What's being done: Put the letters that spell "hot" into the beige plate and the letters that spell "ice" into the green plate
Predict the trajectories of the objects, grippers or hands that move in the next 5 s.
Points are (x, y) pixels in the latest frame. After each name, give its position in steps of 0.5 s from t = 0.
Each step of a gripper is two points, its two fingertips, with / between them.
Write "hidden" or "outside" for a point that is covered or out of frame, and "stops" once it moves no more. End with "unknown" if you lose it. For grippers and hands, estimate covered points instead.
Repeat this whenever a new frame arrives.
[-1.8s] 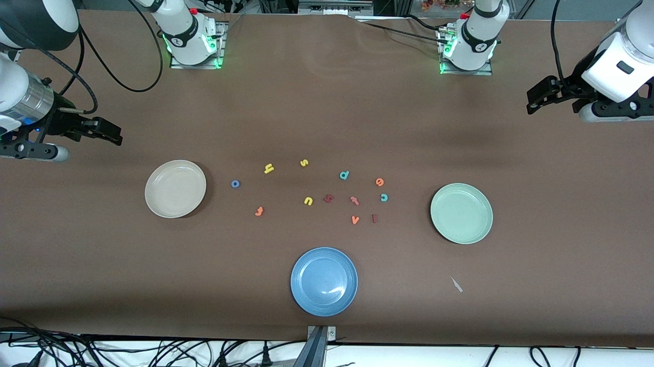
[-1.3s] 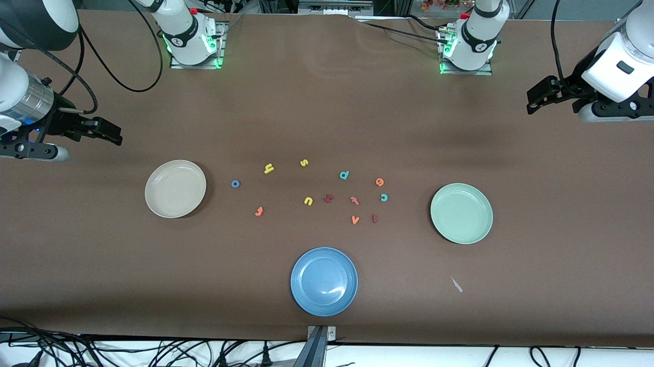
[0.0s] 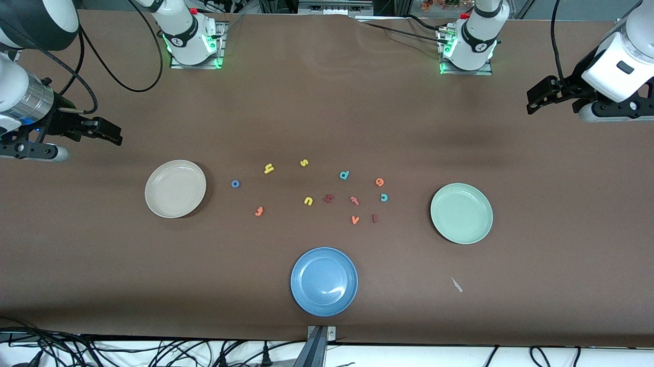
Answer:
robot's right gripper: (82, 138)/(119, 142) (82, 138)/(119, 142) (82, 138)/(119, 142) (82, 138)/(119, 142) (82, 138)/(119, 142) (82, 138)/(119, 141) (82, 138)/(120, 141) (83, 138)/(120, 141) (97, 142)/(133, 145) (149, 154)/(181, 159) (226, 153)/(251, 166)

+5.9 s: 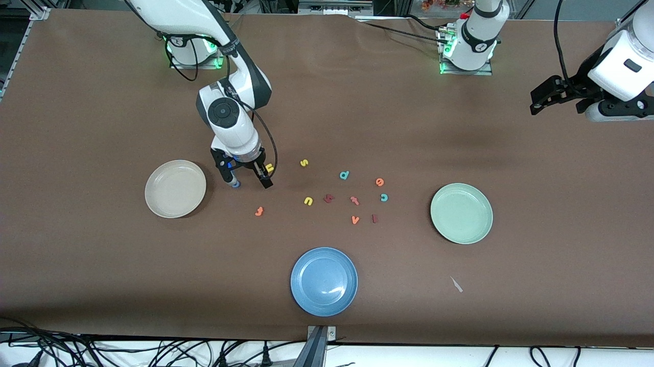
yellow letter h: (269, 168) (269, 168) (269, 168) (269, 168) (269, 168) (269, 168) hidden hidden hidden (176, 173) (176, 173)
robot's left gripper: (532, 112)/(573, 111) (532, 112)/(573, 111) (532, 112)/(573, 111) (532, 112)/(573, 111) (532, 112)/(573, 111) (531, 112)/(573, 111) (531, 112)/(573, 111) (525, 113)/(566, 113) (486, 127)/(524, 130) (421, 163)/(452, 170) (385, 186)/(413, 193)
robot's right gripper: (257, 163)/(268, 184) (262, 159)/(271, 181) (263, 157)/(271, 178) (266, 162)/(271, 176) (267, 165)/(271, 174) (268, 166)/(271, 172) (263, 161)/(268, 166) (217, 164)/(223, 167) (172, 161)/(179, 163) (169, 172)/(180, 174) (190, 170)/(214, 178)

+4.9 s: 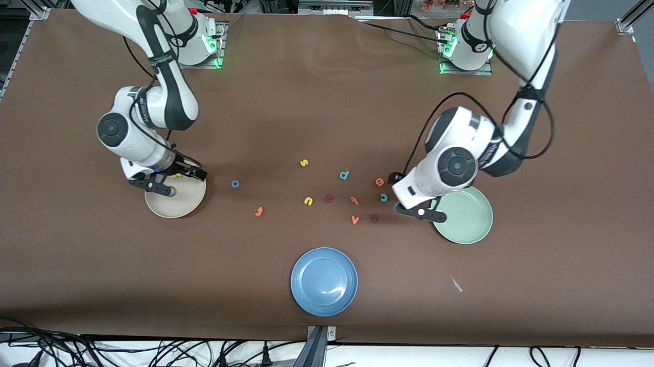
robot's left gripper: (397, 183)/(426, 190) (358, 192)/(380, 197) (363, 210)/(381, 212) (372, 220)/(386, 221) (368, 221)/(382, 222) (373, 221)/(375, 221) (373, 222)/(375, 222) (382, 222)/(384, 222) (390, 219)/(392, 220) (407, 219)/(409, 219) (450, 215)/(452, 215)
robot's right gripper: (178, 172)/(201, 178) (217, 171)/(240, 180) (225, 176)/(248, 186) (227, 178)/(245, 186) (227, 180)/(242, 187) (227, 181)/(240, 187) (229, 182)/(240, 187) (231, 183)/(239, 187) (232, 183)/(238, 186) (236, 184)/(242, 187) (208, 184)/(215, 187)

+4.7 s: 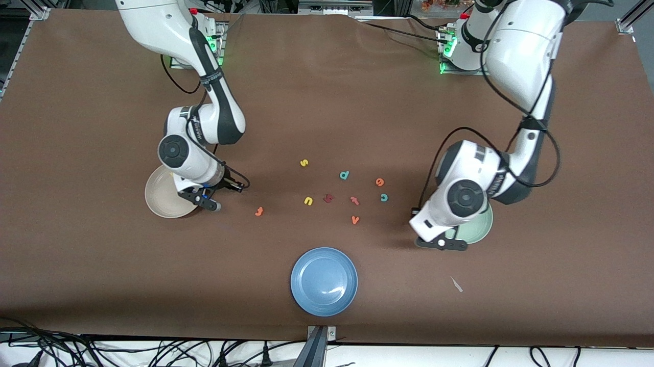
robot's left gripper: (427, 217)/(429, 218) (458, 211)/(460, 211) (453, 211)/(455, 212) (448, 213)/(460, 215) (420, 202)/(449, 209) (396, 192)/(424, 196) (378, 194)/(402, 197) (376, 196)/(393, 198) (379, 197)/(387, 198) (381, 199)/(387, 200) (414, 199)/(420, 200)
robot's right gripper: (230, 185)/(237, 188) (190, 184)/(198, 186) (174, 182)/(192, 185) (201, 183)/(224, 195) (238, 187)/(261, 200) (249, 194)/(272, 205) (249, 199)/(270, 208) (248, 203)/(265, 211) (253, 207)/(262, 211) (255, 208)/(260, 210) (241, 205)/(246, 207)

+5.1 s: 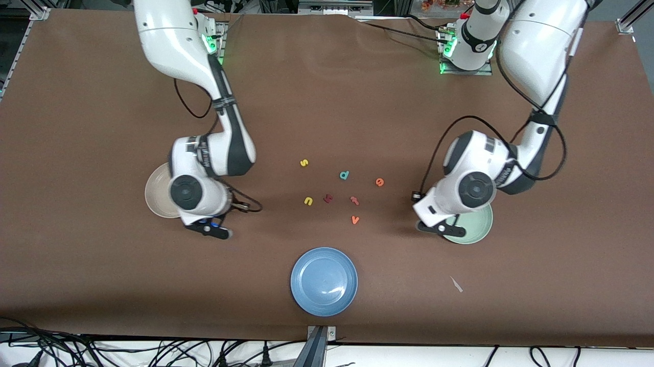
robot's left gripper: (422, 201)/(429, 202) (437, 205)/(443, 206) (430, 205)/(448, 208) (392, 187)/(421, 190) (369, 182)/(394, 180) (371, 181)/(386, 180) (374, 182)/(382, 181) (378, 184)/(385, 183) (418, 197)/(426, 196) (456, 199)/(464, 199) (471, 196)/(486, 196)
robot's right gripper: (231, 203)/(236, 204) (191, 184)/(196, 185) (181, 178)/(194, 180) (167, 172)/(194, 177) (160, 170)/(188, 175) (154, 168)/(184, 171) (108, 152)/(142, 154) (79, 129)/(116, 128) (56, 116)/(95, 116) (61, 114)/(100, 114) (67, 118)/(105, 117)

